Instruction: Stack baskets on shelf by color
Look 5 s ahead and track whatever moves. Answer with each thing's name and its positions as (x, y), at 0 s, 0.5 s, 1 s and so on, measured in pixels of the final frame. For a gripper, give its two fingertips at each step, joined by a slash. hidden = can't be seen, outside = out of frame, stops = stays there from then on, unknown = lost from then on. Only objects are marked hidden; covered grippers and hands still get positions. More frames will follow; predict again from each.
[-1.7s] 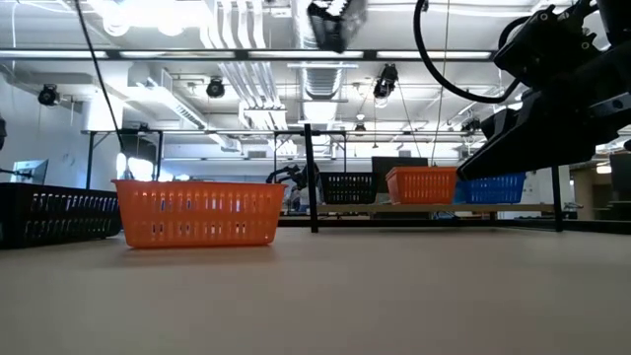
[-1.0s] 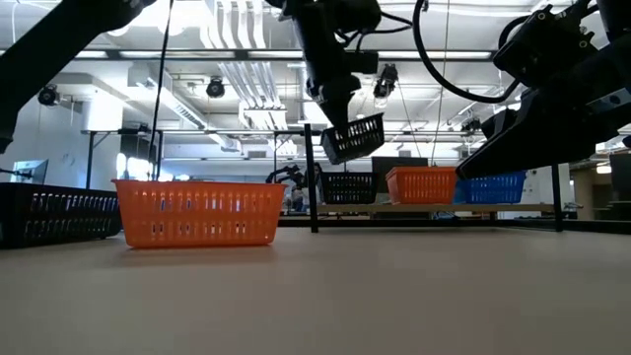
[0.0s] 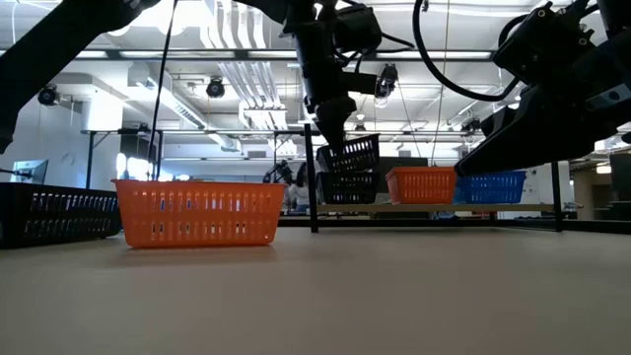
black plastic basket: (349, 156) (347, 170) (346, 178) (347, 183) stops
blue plastic basket: hidden hidden hidden hidden hidden hidden hidden (202, 102) (325, 115) (389, 111) (405, 98)
robot's left gripper: (340, 151)/(340, 151) (340, 154)/(340, 154) (340, 153)/(342, 155) (335, 66)/(337, 65) (185, 127)/(185, 127) (134, 187)/(129, 192) (145, 206)/(144, 206) (198, 98)/(198, 98) (317, 113)/(317, 113) (344, 119)/(344, 119) (341, 112)/(341, 112)
robot's right gripper: (452, 185)/(449, 186) (452, 185)/(449, 185) (452, 185)/(449, 186) (459, 202)/(456, 202) (463, 212)/(460, 211) (462, 211)/(459, 209) (473, 202)/(469, 201) (524, 118)/(517, 121) outside (515, 73)/(489, 63) (471, 135)/(443, 117)

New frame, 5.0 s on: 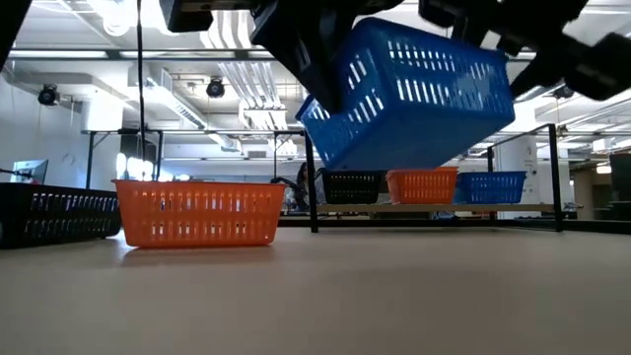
blue plastic basket: (406, 97) (429, 109) (445, 98) (460, 95) (471, 121) (482, 146) (490, 169) (493, 182) stops
robot's left gripper: (341, 112)/(341, 112) (348, 112)/(343, 115) (303, 104)/(293, 114) (303, 98)/(303, 104) (286, 106)/(287, 110) stops
robot's right gripper: (471, 140)/(444, 122) (498, 153)/(497, 152) (521, 116)/(521, 116) (459, 121)/(459, 121) (480, 164)/(480, 164) (490, 172)/(490, 172) (493, 171)/(487, 169) (478, 179)/(472, 178) (491, 189)/(490, 189) (487, 185)/(485, 184) (448, 152)/(444, 153)

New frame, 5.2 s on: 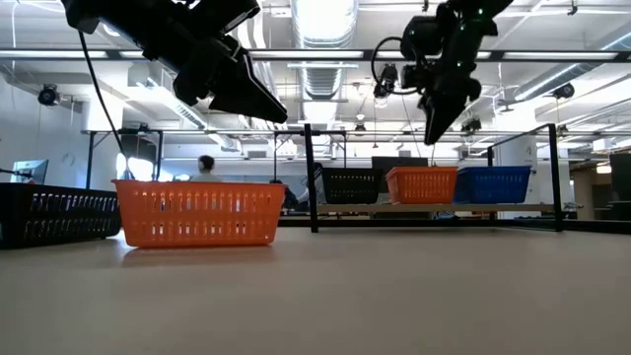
robot's left gripper: (286, 108)/(287, 112) (286, 108)/(287, 112) (286, 108)/(287, 112) (287, 108)/(287, 112) (287, 108)/(287, 112) (287, 108)/(287, 112) (287, 108)/(288, 111) (287, 108)/(288, 111) (287, 108)/(288, 111) (231, 94)/(223, 95) outside
robot's right gripper: (429, 151)/(427, 151) (426, 188)/(425, 188) (429, 190)/(429, 190) (417, 164)/(413, 164) (352, 148)/(349, 147) (353, 186)/(352, 185) (357, 183)/(357, 183) (359, 185)/(358, 184) (359, 152)/(359, 151) (374, 142)/(371, 144) (394, 156)/(392, 158)

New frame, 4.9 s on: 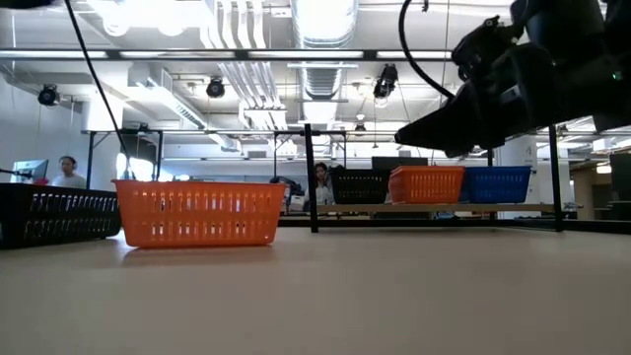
blue plastic basket: hidden hidden hidden hidden hidden hidden (227, 148) (442, 124) (459, 124) (471, 125) (475, 125)
robot's left gripper: outside outside outside outside outside outside outside (291, 177)/(291, 177) (306, 171)/(306, 171) (345, 80)/(321, 96) (297, 61)/(293, 69)
robot's right gripper: (393, 146)/(391, 148) (382, 172)/(378, 174) (364, 156)/(361, 157) (366, 184)/(363, 185) (367, 184)/(364, 185) (474, 99)/(462, 103) (629, 69)/(609, 73) (610, 115)/(544, 92) (525, 185)/(501, 173) (628, 199)/(628, 199) (528, 63)/(527, 63)

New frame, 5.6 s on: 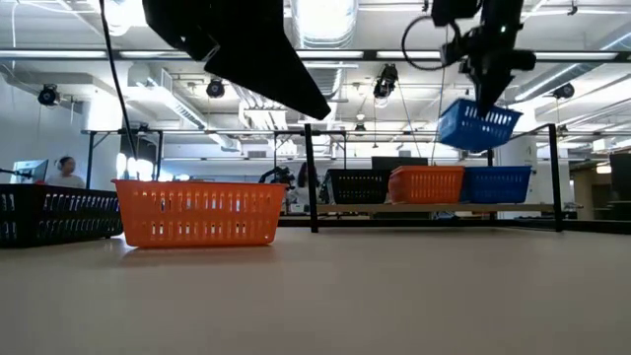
blue plastic basket: (479, 126) (489, 152) (497, 176) stops
black plastic basket: (57, 215) (57, 215) (57, 215) (57, 215) (57, 215) (57, 215) (57, 215) (76, 139) (161, 123) (261, 126) (362, 129)
orange plastic basket: (200, 213) (200, 213) (200, 213) (200, 213) (200, 213) (200, 213) (200, 213) (218, 213) (223, 213) stops
robot's left gripper: (319, 106)/(326, 110) (319, 94)/(325, 94) (319, 93)/(325, 94) (316, 80)/(322, 78) (166, 87)/(157, 75) outside outside outside outside (381, 22)/(381, 22) (361, 124)/(361, 124)
robot's right gripper: (482, 126)/(481, 126) (491, 157)/(491, 157) (498, 167)/(492, 163) (472, 131)/(470, 132) (460, 90)/(452, 96) (491, 98)/(475, 104) (560, 80)/(530, 92) outside outside outside outside

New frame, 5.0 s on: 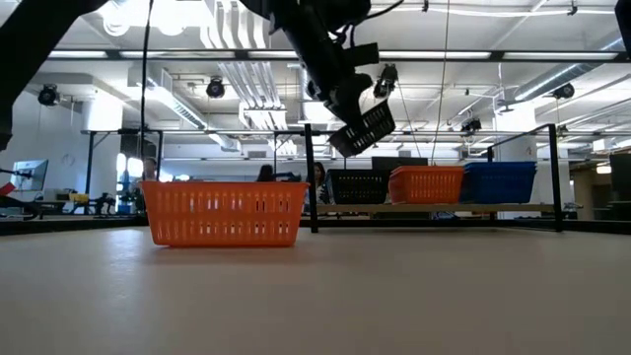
black plastic basket: (362, 129) (350, 152) (348, 160) (349, 180) (349, 180) (349, 180) (349, 180) (349, 180) (349, 180) hidden hidden
orange plastic basket: (224, 213) (224, 213) (224, 213) (224, 213) (224, 213) (224, 213) (253, 212) (301, 212) (305, 213) (344, 192) (383, 171)
robot's left gripper: (361, 124)/(361, 124) (348, 150)/(348, 150) (344, 159)/(344, 159) (344, 148)/(347, 150) (350, 99)/(352, 101) (181, 68)/(178, 70) (135, 206)/(135, 209) (366, 101)/(374, 90) (211, 98)/(214, 91) (141, 204)/(146, 199) (179, 183)/(181, 171)
robot's right gripper: outside outside outside outside outside outside/(627, 150) (589, 92)/(564, 100) (524, 25)/(511, 38) (328, 140)/(331, 144) (311, 229)/(312, 226) (460, 120)/(460, 120)

